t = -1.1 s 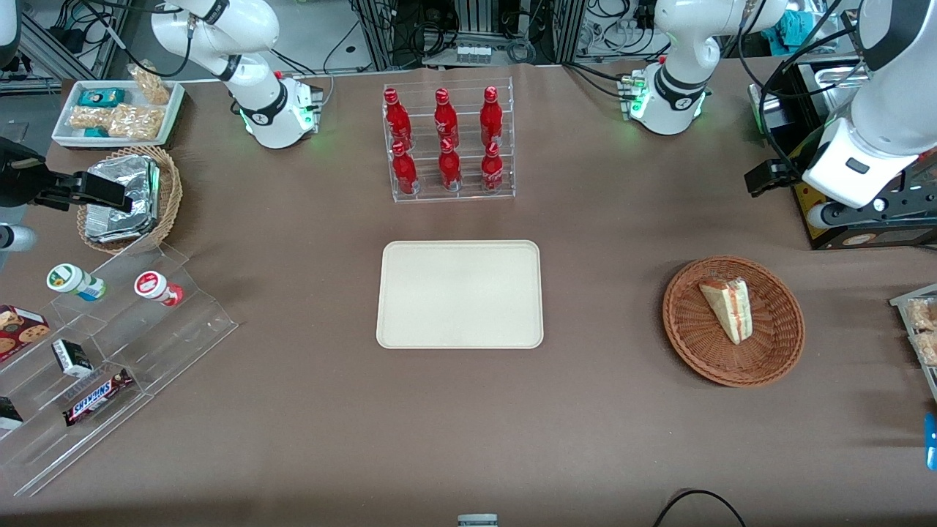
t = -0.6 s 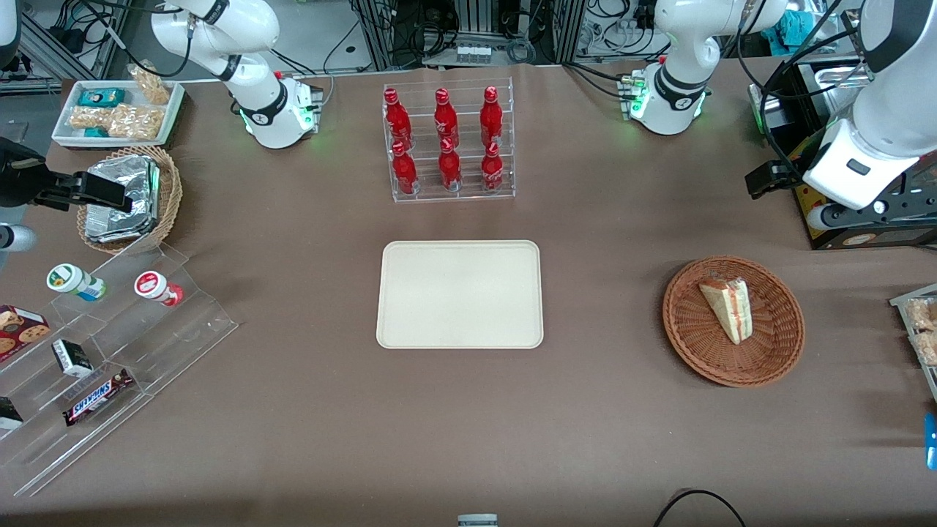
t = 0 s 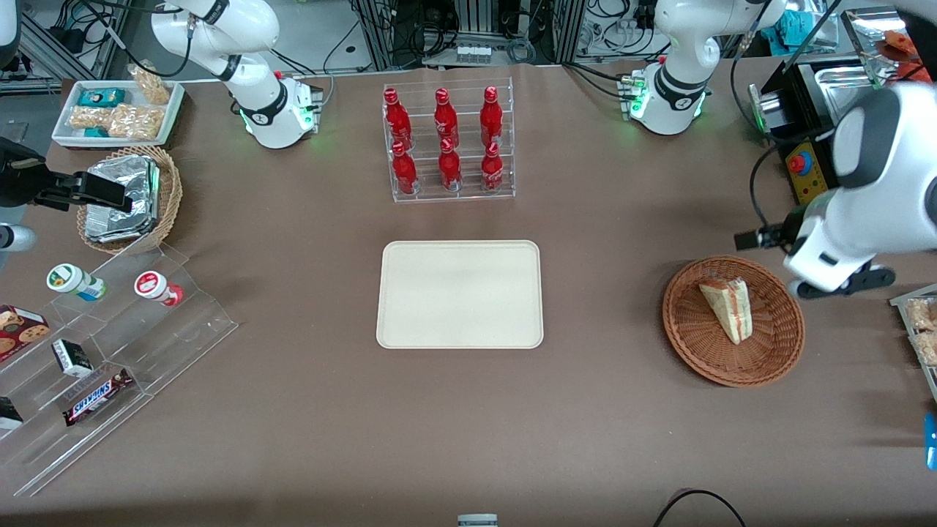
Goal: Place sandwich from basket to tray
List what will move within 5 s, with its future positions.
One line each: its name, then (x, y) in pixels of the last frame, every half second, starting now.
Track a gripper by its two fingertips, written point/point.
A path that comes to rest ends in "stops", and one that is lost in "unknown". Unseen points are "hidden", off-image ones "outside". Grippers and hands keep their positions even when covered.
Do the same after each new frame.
wrapped triangular sandwich: (729, 309) (729, 309) (729, 309) (717, 306) (696, 302) (658, 296) (588, 288) (518, 281) (477, 277) stops
gripper: (743, 241)/(795, 231) (720, 282)/(764, 270) (715, 294)/(754, 281) (715, 300)/(742, 291) (726, 295)/(733, 292) (635, 268)/(644, 268) (519, 258)/(526, 258) (477, 260)/(492, 259) (469, 268)/(504, 266) (552, 265)/(601, 255) (722, 204)/(782, 196)

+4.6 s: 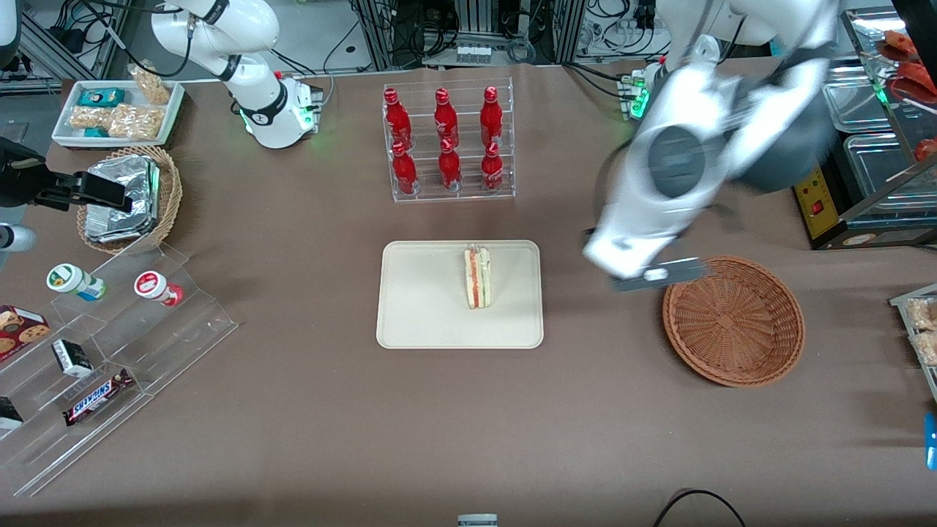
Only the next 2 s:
gripper: (602, 250)/(654, 240) (747, 195)/(808, 186) (750, 191)/(812, 182) (753, 193)/(814, 183) (765, 193)/(824, 182)

